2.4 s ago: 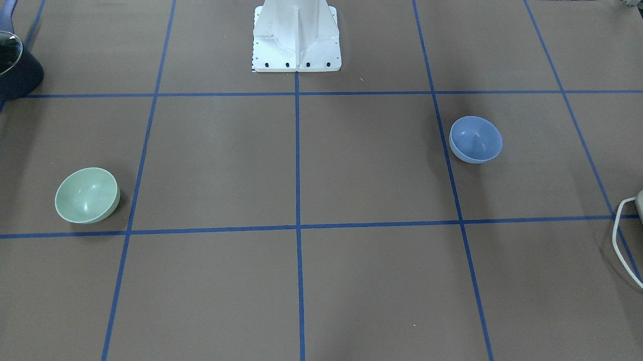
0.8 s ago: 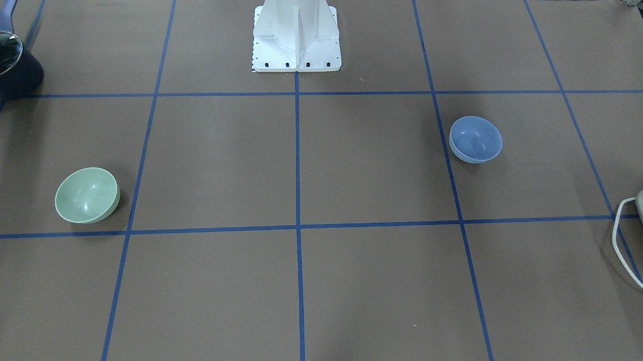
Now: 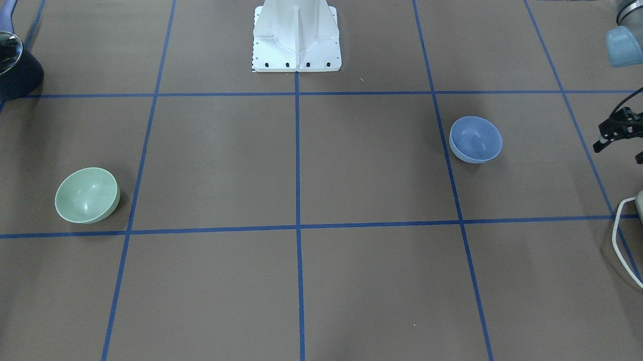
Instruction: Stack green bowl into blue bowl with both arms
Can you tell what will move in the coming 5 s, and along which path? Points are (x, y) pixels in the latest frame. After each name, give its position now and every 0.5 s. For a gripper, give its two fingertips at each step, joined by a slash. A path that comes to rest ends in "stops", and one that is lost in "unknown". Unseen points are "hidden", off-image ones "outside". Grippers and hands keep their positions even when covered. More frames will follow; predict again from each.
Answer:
blue bowl: (475, 139) (475, 139) (472, 139) (462, 139) (427, 141) (391, 144) (346, 149) (300, 154) (295, 154) stops
robot's left gripper: (637, 161)/(597, 151) (539, 155)/(508, 145) (504, 152)/(478, 145) (490, 151)/(487, 150) (479, 145)/(478, 144) (424, 152)/(423, 152) (344, 162)/(342, 162) (323, 159)/(322, 159) (320, 157)/(318, 157) (318, 159)/(315, 159) (334, 161)/(309, 158)

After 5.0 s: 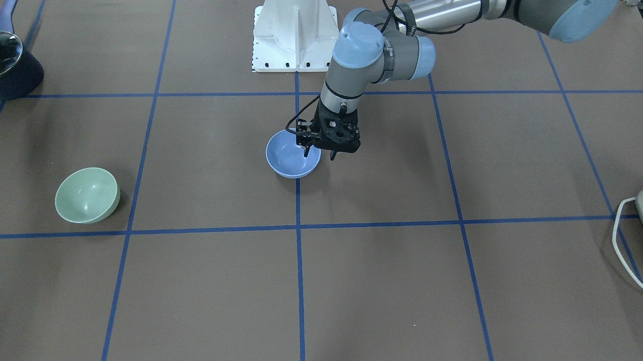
green bowl: (87, 196) (87, 196) (87, 196) (87, 196) (87, 196) (87, 196) (93, 194) (140, 186) (200, 176) (242, 167) (266, 159)
robot's left gripper: (331, 161)/(307, 158) (430, 172)/(392, 167) (604, 177)/(556, 170) outside outside outside outside outside stops
robot's right gripper: outside outside (20, 182)/outside (45, 181)/outside (76, 190)/(34, 203) (82, 203)/(49, 214) (74, 207)/(70, 208) (80, 205)/(78, 206) (151, 194)/(149, 195) (251, 164)/(249, 165) (276, 152)/(274, 152)

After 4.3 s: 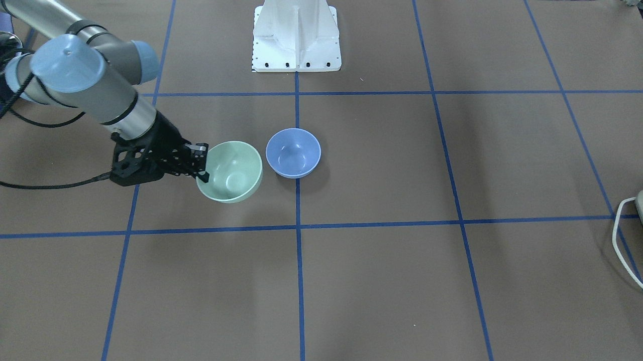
green bowl: (230, 171) (254, 163) (278, 154) (298, 148) (297, 149) stops
robot's right gripper: (207, 180)/(205, 181) (271, 154)/(269, 154) (276, 152)/(274, 152) (274, 152)/(272, 152) (272, 153)/(270, 153) (280, 152)/(261, 154) (270, 162)/(233, 165) (185, 196)/(141, 203) (36, 217)/outside outside outside

